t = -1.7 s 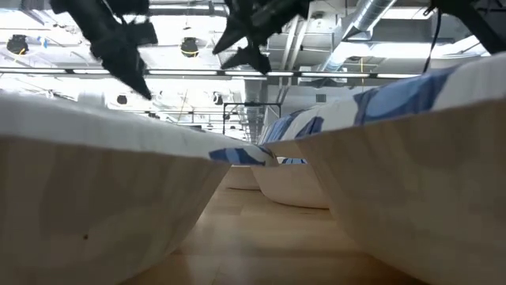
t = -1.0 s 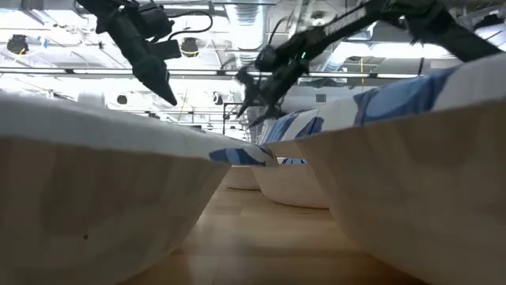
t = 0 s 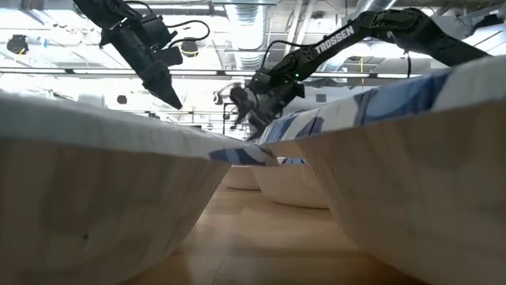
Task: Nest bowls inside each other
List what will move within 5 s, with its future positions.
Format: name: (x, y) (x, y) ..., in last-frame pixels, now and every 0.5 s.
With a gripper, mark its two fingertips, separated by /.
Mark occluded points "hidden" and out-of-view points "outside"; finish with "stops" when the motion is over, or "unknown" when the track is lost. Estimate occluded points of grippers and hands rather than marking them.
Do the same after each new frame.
blue patterned paper bowl: hidden hidden hidden hidden hidden hidden hidden (215, 113) (237, 123) (252, 147) (253, 161)
robot's left gripper: (181, 108)/(181, 107) (184, 106)/(184, 105) (190, 104)/(189, 103) (187, 135)/(184, 134) (191, 159)/(186, 160) (193, 176)/(189, 179) (203, 165)/(203, 165) (210, 111)/(210, 111) (227, 111)/(227, 111) (241, 151)/(241, 151) (249, 151)/(246, 153)
robot's right gripper: (226, 126)/(238, 139) (271, 92)/(278, 97) (230, 28)/(233, 37) outside/(238, 15) outside outside outside/(290, 2) (300, 9)/(305, 26) (316, 33)/(324, 46) (302, 23)/(310, 39) (302, 25)/(310, 40)

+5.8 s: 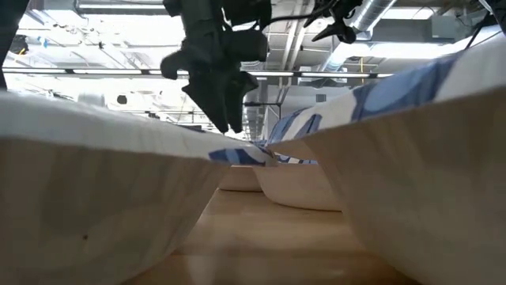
blue patterned paper bowl: hidden hidden hidden hidden hidden hidden hidden (200, 109) (234, 102) (250, 117) (247, 133)
robot's left gripper: (237, 132)/(224, 132) (204, 99)/(209, 97) (137, 138)/(147, 140) (147, 153)/(156, 157) (146, 165)/(156, 168) (145, 170)/(149, 172) (145, 167)/(145, 168) (196, 107)/(196, 107) (219, 90)/(219, 90) (228, 115)/(228, 115) (221, 133)/(221, 133)
robot's right gripper: (304, 27)/(313, 42) (306, 23)/(314, 38) (305, 22)/(313, 36) (305, 22)/(313, 36) (305, 22)/(313, 36) (305, 22)/(313, 36) (305, 22)/(313, 36) (310, 28)/(318, 42) (307, 26)/(316, 41) (298, 16)/(307, 32) (297, 16)/(306, 32)

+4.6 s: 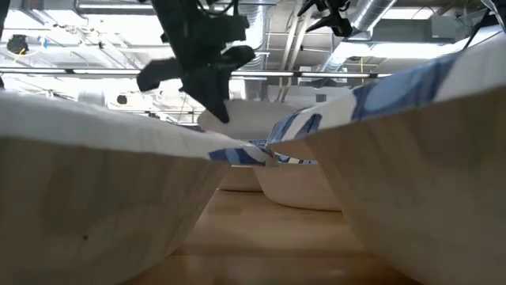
blue patterned paper bowl: (251, 121) (246, 135) (241, 143) (233, 143) (237, 153) stops
robot's left gripper: (227, 122)/(227, 122) (222, 132)/(222, 132) (227, 143)/(224, 144) (208, 145)/(199, 150) (206, 123)/(194, 124) (174, 126)/(183, 128) (114, 153)/(130, 156) (122, 147)/(140, 149) (100, 155)/(116, 160) (84, 168)/(96, 176) (98, 165)/(98, 166)

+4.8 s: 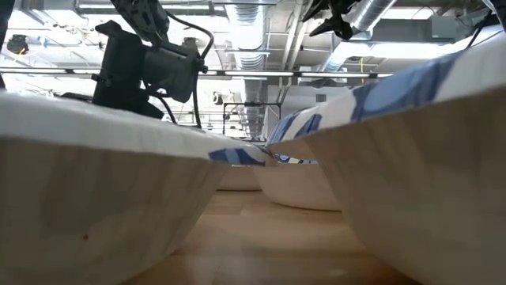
blue patterned paper bowl: hidden (157, 118) (196, 129) (236, 141) (246, 141) (238, 133) (237, 145) stops
robot's left gripper: (95, 168)/(96, 169) (149, 114)/(149, 114) (189, 100)/(189, 100) (211, 142)/(211, 142) (217, 144)/(214, 146) (228, 126)/(222, 130) (216, 122)/(208, 124) (171, 120)/(171, 117) (125, 154)/(123, 151) (116, 175)/(114, 173) (119, 175)/(119, 175)
robot's right gripper: (302, 22)/(310, 36) (302, 23)/(310, 37) (305, 24)/(313, 39) (305, 25)/(314, 39) (306, 25)/(314, 39) (306, 26)/(315, 40) (310, 29)/(318, 43) stops

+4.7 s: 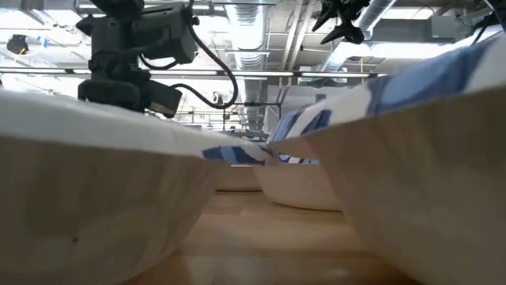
blue patterned paper bowl: hidden hidden (202, 99) (235, 134) (239, 149) (242, 146) stops
white-rimmed paper bowl: (97, 188) (98, 181) stops
robot's left gripper: (117, 177)/(115, 176) (127, 137)/(127, 137) (198, 82)/(198, 82) (209, 137)/(209, 137) (207, 143)/(209, 142) (198, 133)/(207, 131) (146, 82)/(143, 78) (68, 124)/(63, 123) (68, 153)/(58, 157) (91, 138)/(97, 137) (99, 128)/(126, 124)
robot's right gripper: (313, 31)/(321, 44) (312, 31)/(321, 44) (312, 31)/(320, 44) (312, 31)/(321, 44) (312, 32)/(321, 45) (312, 32)/(321, 45) (314, 33)/(323, 46) (309, 29)/(317, 42) (299, 18)/(306, 33) (298, 18)/(305, 33) (305, 27)/(312, 40)

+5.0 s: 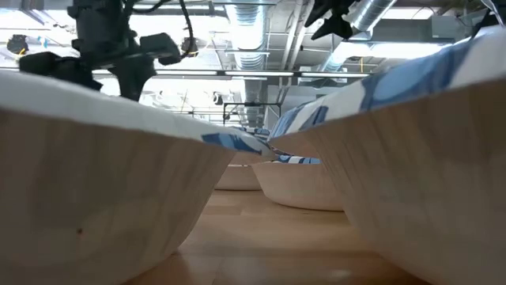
robot's left gripper: (99, 128)/(126, 124) (21, 141)/(49, 151) (3, 183)/(27, 199) (7, 186)/(31, 202) (32, 186)/(47, 201) (35, 187)/(43, 202) (1, 172)/(6, 181) (36, 144)/(36, 144) (178, 82)/(178, 82) (232, 107)/(232, 107) (238, 125)/(238, 125)

